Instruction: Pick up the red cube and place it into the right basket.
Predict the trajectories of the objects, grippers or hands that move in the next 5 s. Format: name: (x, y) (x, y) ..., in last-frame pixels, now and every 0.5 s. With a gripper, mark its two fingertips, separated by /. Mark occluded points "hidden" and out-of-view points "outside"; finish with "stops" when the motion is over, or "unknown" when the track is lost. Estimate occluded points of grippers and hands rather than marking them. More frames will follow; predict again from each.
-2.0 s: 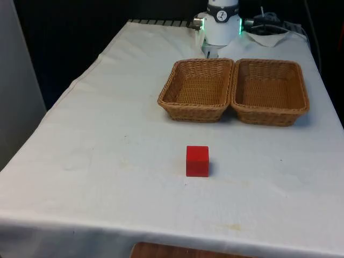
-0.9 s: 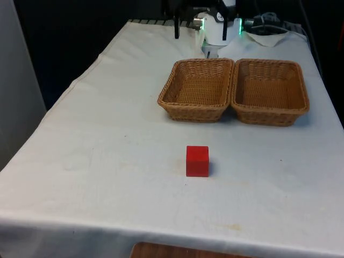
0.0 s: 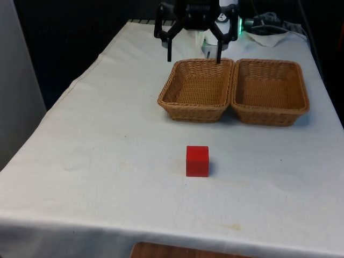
red cube: (197, 161) (197, 161) (197, 161) (197, 161) (197, 161) (197, 161) (197, 161) (200, 161) (204, 158) (206, 144) (210, 124)
black two-finger gripper: (169, 61)/(218, 63) (165, 79)/(212, 81) (162, 106)/(208, 106) (167, 124)/(212, 123) (172, 142)/(217, 140) (176, 153)/(221, 151) (181, 159)/(224, 157) (186, 165)/(222, 163) (191, 166)/(217, 165) (193, 153)/(219, 151) (196, 132)/(223, 130)

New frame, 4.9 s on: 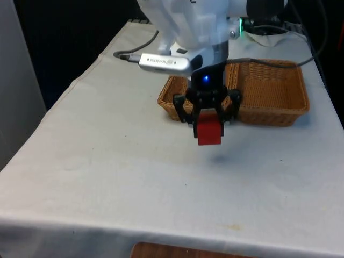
red cube: (209, 129) (214, 102) (219, 78) (221, 71) (223, 64) (224, 67) (224, 77) (213, 82) (204, 85) (201, 87) (200, 88)
black two-finger gripper: (196, 138)/(223, 136) (200, 111)/(227, 108) (205, 87)/(233, 84) (208, 80)/(234, 77) (211, 73)/(236, 71) (212, 75)/(236, 74) (212, 83)/(235, 83) (202, 88)/(223, 88) (193, 91)/(214, 91) (191, 92)/(211, 92) (189, 86)/(214, 86)

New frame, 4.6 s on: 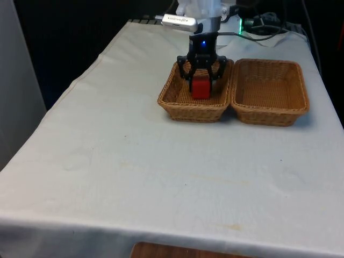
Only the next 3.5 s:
black two-finger gripper: (190, 92)/(211, 92) (189, 85)/(214, 84) (187, 78)/(218, 77) (186, 71)/(221, 69) (186, 64)/(222, 63) (186, 58)/(223, 56) (189, 50)/(227, 49) (190, 42)/(229, 42)

